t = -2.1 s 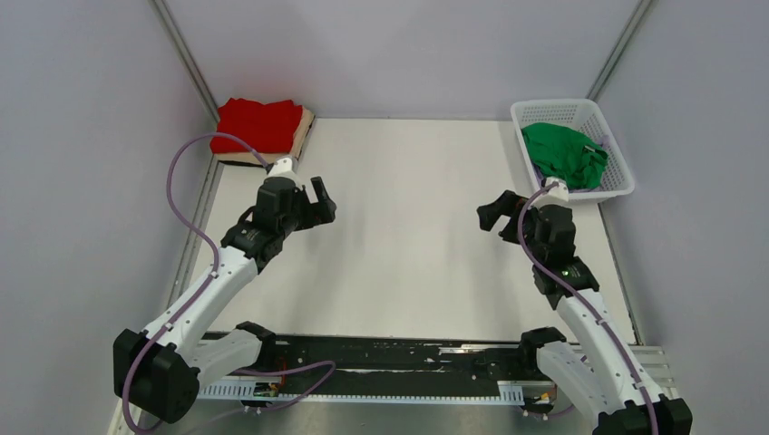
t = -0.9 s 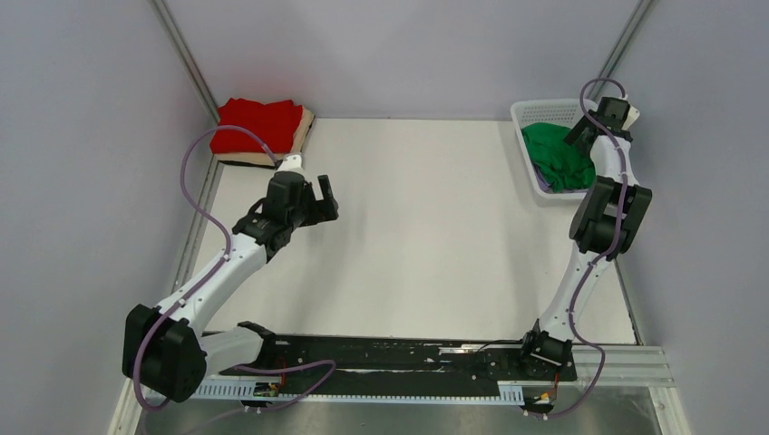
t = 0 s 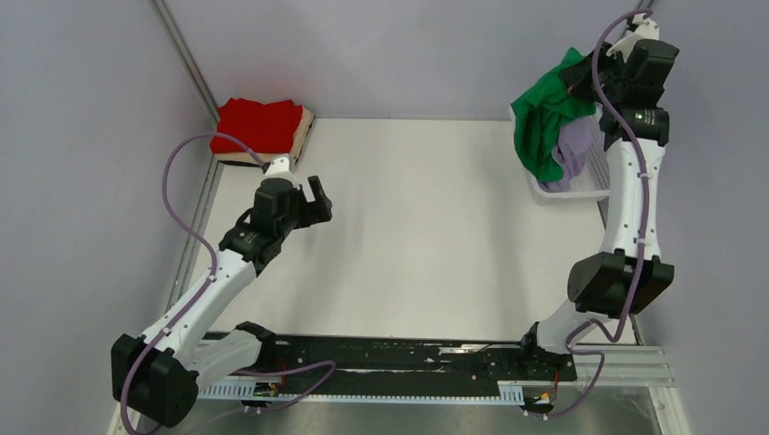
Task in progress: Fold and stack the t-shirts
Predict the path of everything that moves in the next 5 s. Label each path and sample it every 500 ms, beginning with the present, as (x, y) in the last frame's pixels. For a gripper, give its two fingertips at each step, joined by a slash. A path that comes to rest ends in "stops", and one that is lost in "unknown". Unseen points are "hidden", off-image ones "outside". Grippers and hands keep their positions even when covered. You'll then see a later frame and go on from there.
green t-shirt: (552, 114) (441, 137) (486, 151) (554, 137) (536, 163) (536, 163) (536, 163) (536, 163) (537, 161) (545, 135) (504, 130)
purple t-shirt: (567, 153) (497, 175) (501, 186) (546, 177) (533, 180) stops
robot's right gripper: (563, 73)/(565, 74) (474, 74)/(475, 73) (557, 68)/(559, 68) (639, 51)/(640, 52) (584, 109)/(614, 128) (551, 123)/(586, 133) (569, 133)/(587, 141) (572, 132)/(581, 137) (577, 132)/(578, 133) (639, 15)/(640, 16) (515, 15)/(516, 15)

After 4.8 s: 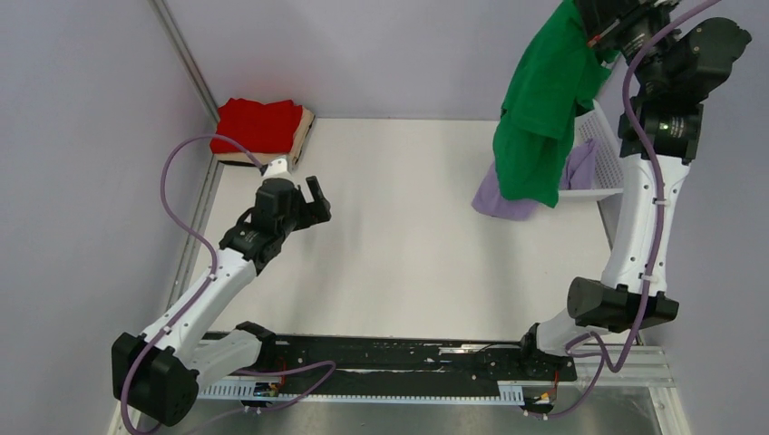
green t-shirt: (546, 102) (422, 185) (405, 224) stops
purple t-shirt: (532, 178) (532, 178) (532, 178) (532, 177) (533, 175) (540, 166) (543, 164) (550, 166) (556, 164) (562, 162) (563, 154)
robot's left gripper: (296, 211)/(328, 203) (288, 213)/(321, 204) (292, 218)/(324, 209) (294, 219)/(326, 211) (293, 221)/(325, 212) (289, 222)/(321, 213) (292, 224)/(324, 215) (303, 224)/(334, 217) (305, 224)/(336, 216) (299, 222)/(330, 213) (297, 222)/(329, 214)
robot's right gripper: outside (438, 105)/(438, 105) (416, 194)/(445, 194) (461, 185)/(494, 195) (479, 203)/(502, 213) (516, 154)/(518, 155) (591, 130)/(607, 147) (517, 141)/(551, 157) (489, 192)/(517, 209) (503, 173)/(504, 174) (599, 122)/(600, 124)

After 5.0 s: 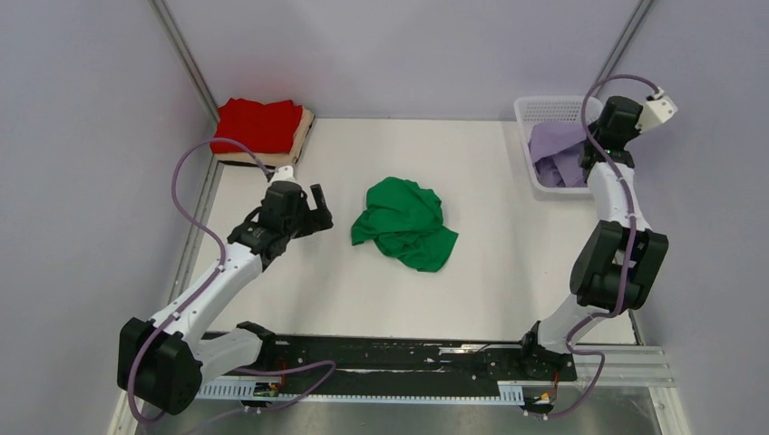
green t-shirt: (405, 224) (405, 224) (405, 224) (415, 219) (396, 180) (399, 203) (410, 229) (413, 236) stops
robot's left gripper: (298, 223)/(329, 215) (321, 226)/(350, 221) (346, 234)/(369, 230) (376, 227)/(376, 227) (332, 130)/(332, 130) (298, 137)/(298, 137) (348, 102)/(353, 103) (336, 163)/(366, 164) (313, 241)/(344, 237) (310, 249)/(333, 244) (319, 238)/(325, 236)
robot's right gripper: (604, 121)/(610, 128) (494, 155)/(522, 165) (424, 208)/(438, 207) (434, 187)/(435, 187) (468, 144)/(470, 144) (497, 169)/(498, 167) (489, 137)/(490, 137) (476, 169)/(507, 184) (438, 234)/(468, 244) (437, 251)/(466, 263) (439, 248)/(468, 261)

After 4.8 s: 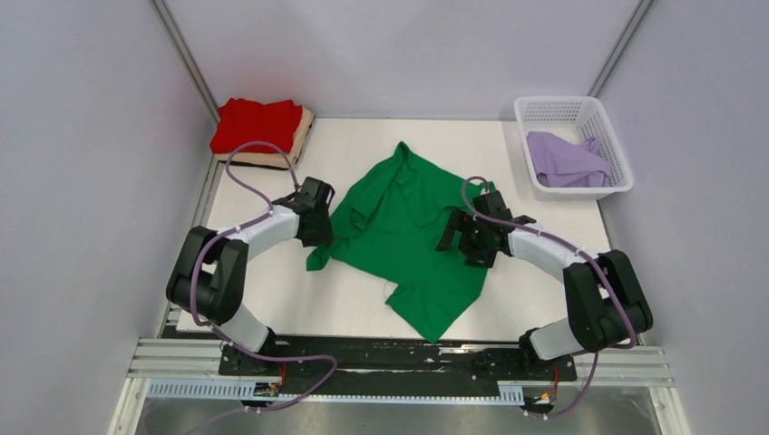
green t-shirt: (413, 236) (413, 233) (419, 226) (426, 214) (428, 211) (428, 211) (428, 211) (429, 211) (430, 214) (428, 220) (425, 223)
robot's left gripper: (318, 243)/(328, 240) (320, 229)/(320, 229) (315, 186)/(315, 186) (315, 183)/(326, 181) (288, 192)/(319, 181) (286, 218)/(312, 207) (300, 213)/(319, 205) (310, 217)/(326, 213) (324, 224)/(324, 224) (309, 252)/(309, 252) (306, 262)/(306, 262)
robot's right gripper: (438, 249)/(467, 262) (442, 245)/(471, 259) (456, 237)/(485, 253) (474, 216)/(503, 232) (490, 191)/(521, 209) (487, 214)/(516, 233) (487, 219)/(516, 238) (490, 223)/(520, 242) (491, 225)/(521, 245) (468, 263)/(499, 277) (462, 305)/(484, 314)

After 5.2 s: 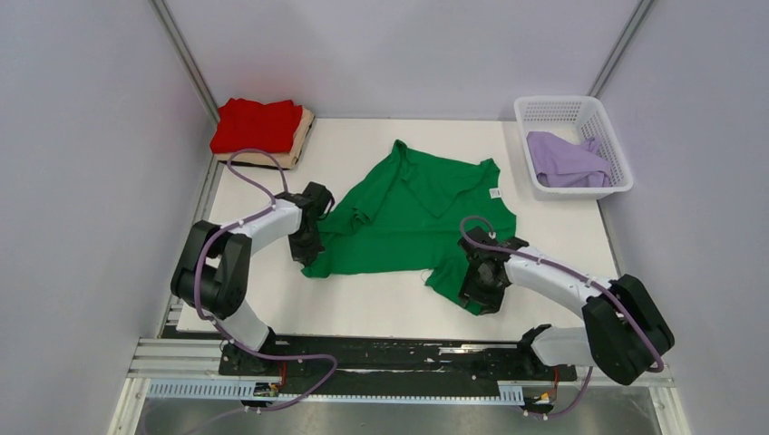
green t-shirt: (425, 224) (422, 214) (424, 165) (444, 186) (440, 228) (409, 229) (399, 235) (397, 236) (396, 236) (400, 243) (405, 255)
robot's left gripper: (308, 264)/(308, 264) (315, 225)/(315, 225) (299, 118)/(299, 118) (246, 100)/(246, 100) (211, 127)/(211, 127) (270, 120)/(270, 120) (307, 169)/(309, 168) (302, 142)/(329, 130) (306, 217)/(334, 205) (306, 251)/(335, 239) (307, 274)/(338, 261)
robot's right gripper: (466, 305)/(480, 311) (495, 241)/(495, 241) (574, 131)/(575, 131) (655, 105)/(657, 105) (698, 143)/(700, 142) (570, 106)/(571, 106) (497, 141)/(500, 141) (470, 138)/(501, 146) (439, 227)/(470, 238) (455, 248)/(485, 265) (471, 259)/(502, 276)

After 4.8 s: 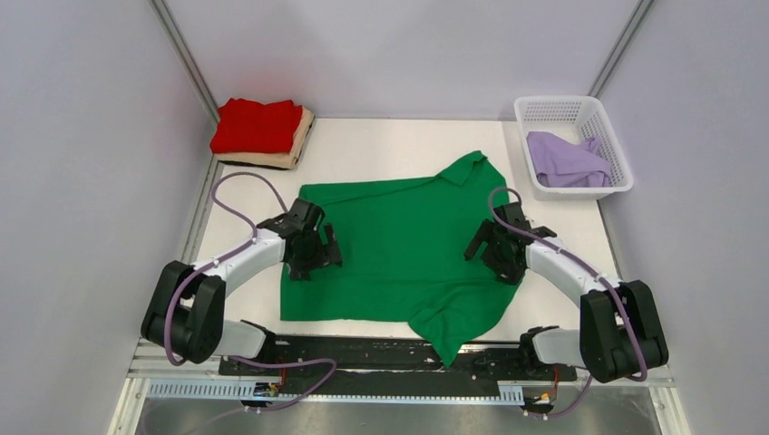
robot's left gripper: (310, 276)/(340, 264) (314, 218)/(344, 205) (307, 212)/(333, 198) (312, 197)/(326, 189) (314, 197)/(323, 191) (317, 199)/(317, 199) (317, 191)/(317, 191) (310, 162)/(310, 162) (298, 170)/(319, 152) (292, 158)/(316, 141) (304, 171)/(330, 158)
robot's right gripper: (468, 259)/(498, 277) (463, 210)/(494, 227) (449, 188)/(478, 202) (448, 186)/(477, 201) (450, 186)/(479, 200) (451, 186)/(479, 200) (447, 185)/(475, 199) (439, 172)/(466, 186) (434, 161)/(460, 174) (425, 126)/(450, 135) (443, 150)/(472, 158)

